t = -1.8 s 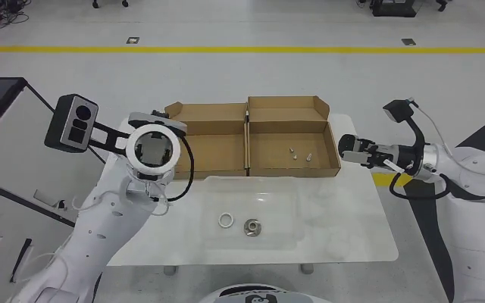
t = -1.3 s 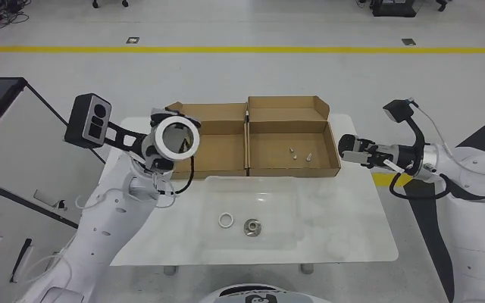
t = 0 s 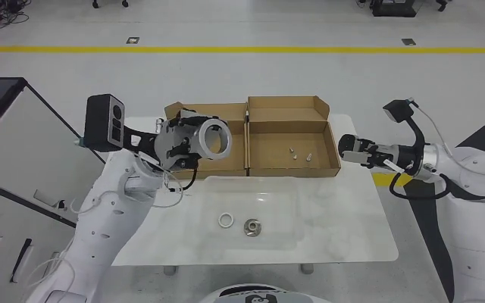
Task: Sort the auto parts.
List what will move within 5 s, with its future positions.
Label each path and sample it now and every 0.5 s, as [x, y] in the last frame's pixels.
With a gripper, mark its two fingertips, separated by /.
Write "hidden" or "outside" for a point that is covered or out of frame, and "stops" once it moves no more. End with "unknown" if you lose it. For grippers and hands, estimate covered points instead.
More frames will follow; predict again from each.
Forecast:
white plastic ring: [215, 139] [166, 135] [196, 110] [225, 86] [236, 86] [245, 89] [240, 103] [228, 118] [222, 135] [222, 146] [223, 151]
robot's left gripper: [216, 120]/[216, 121] [171, 113]/[171, 114] [182, 114]/[181, 115] [225, 75]/[225, 75] [238, 51]/[238, 51] [243, 79]/[244, 80] [242, 93]/[243, 93] [226, 114]/[227, 114] [220, 130]/[220, 130] [222, 142]/[222, 142] [220, 132]/[223, 155]

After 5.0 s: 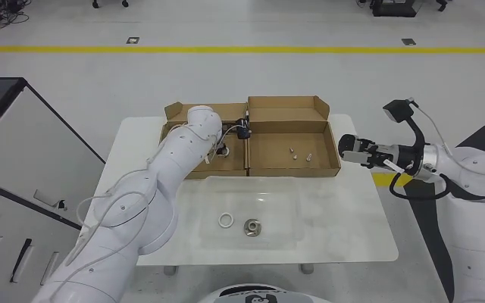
robot's left gripper: [220, 132]/[223, 155] [221, 104]/[228, 141] [232, 102]/[235, 140] [238, 117]/[243, 160] [248, 141]/[252, 189] [249, 142]/[254, 191] [251, 183]/[253, 235] [250, 188]/[250, 238] [254, 199]/[253, 239] [253, 208]/[253, 241] [251, 211]/[252, 241]

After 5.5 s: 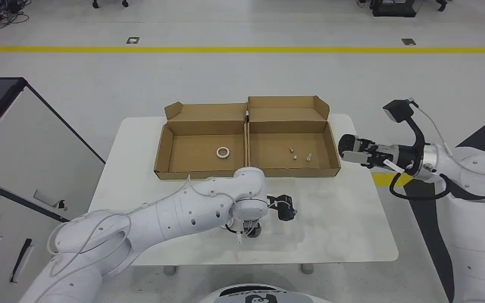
metal flange hub: [252, 227] [252, 227] [252, 227] [257, 220] [257, 210] [257, 199] [256, 191] [248, 188] [225, 180] [201, 171] [191, 164]
robot's left gripper: [250, 214]/[251, 236] [251, 216]/[252, 237] [250, 221]/[251, 234] [256, 217]/[256, 221] [259, 210]/[259, 214] [259, 206]/[260, 209] [254, 183]/[255, 187] [252, 187]/[250, 192] [242, 186]/[237, 193] [219, 178]/[211, 187] [209, 158]/[200, 167]

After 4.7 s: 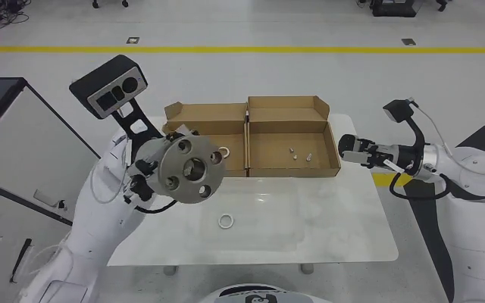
metal flange hub: [192, 168] [190, 161] [184, 146] [161, 132] [143, 123] [167, 122] [195, 122] [247, 109] [237, 107] [228, 113] [220, 122]
robot's left gripper: [201, 163]/[192, 172] [200, 155]/[191, 164] [118, 120]/[104, 129] [218, 138]/[211, 146] [117, 106]/[104, 116] [190, 123]/[181, 131] [194, 118]/[186, 127] [253, 97]/[252, 101] [238, 99]/[239, 101] [220, 124]/[222, 126] [216, 121]/[217, 123]

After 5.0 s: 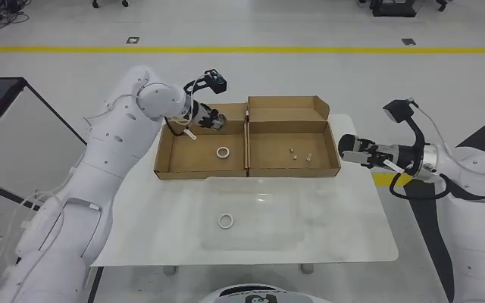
metal flange hub: [220, 122] [214, 136] [212, 137] [209, 146] [208, 153] [209, 155] [210, 156] [210, 156] [210, 156] [210, 156] hidden
robot's left gripper: [216, 121]/[217, 123] [211, 135]/[213, 137] [209, 136]/[211, 138] [205, 146]/[207, 148] [207, 151]/[209, 153] [196, 136]/[221, 157] [198, 114]/[222, 138] [202, 135]/[227, 171] [210, 156]/[230, 199] [233, 187]/[242, 235] [233, 196]/[239, 243]

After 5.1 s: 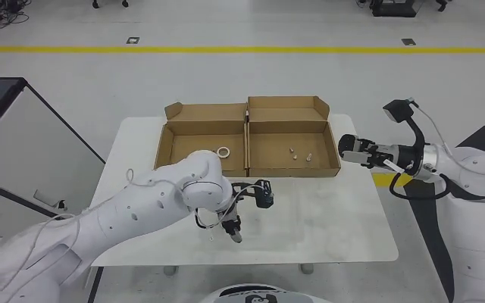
white plastic ring: [226, 221] [226, 220] [230, 214] [233, 210] [232, 212] [232, 214] [232, 214] [232, 214] [232, 214] [232, 214] [238, 211]
clear plastic tray: [252, 214] [252, 213] [256, 207] [258, 203] [257, 205] stops
robot's left gripper: [234, 197]/[238, 244] [229, 194]/[233, 236] [238, 191]/[242, 230] [236, 190]/[238, 213] [232, 194]/[235, 221] [231, 192]/[235, 224] [232, 190]/[235, 218] [229, 195]/[232, 216] [229, 198]/[232, 217] [229, 202]/[232, 216] [235, 206]/[235, 206]

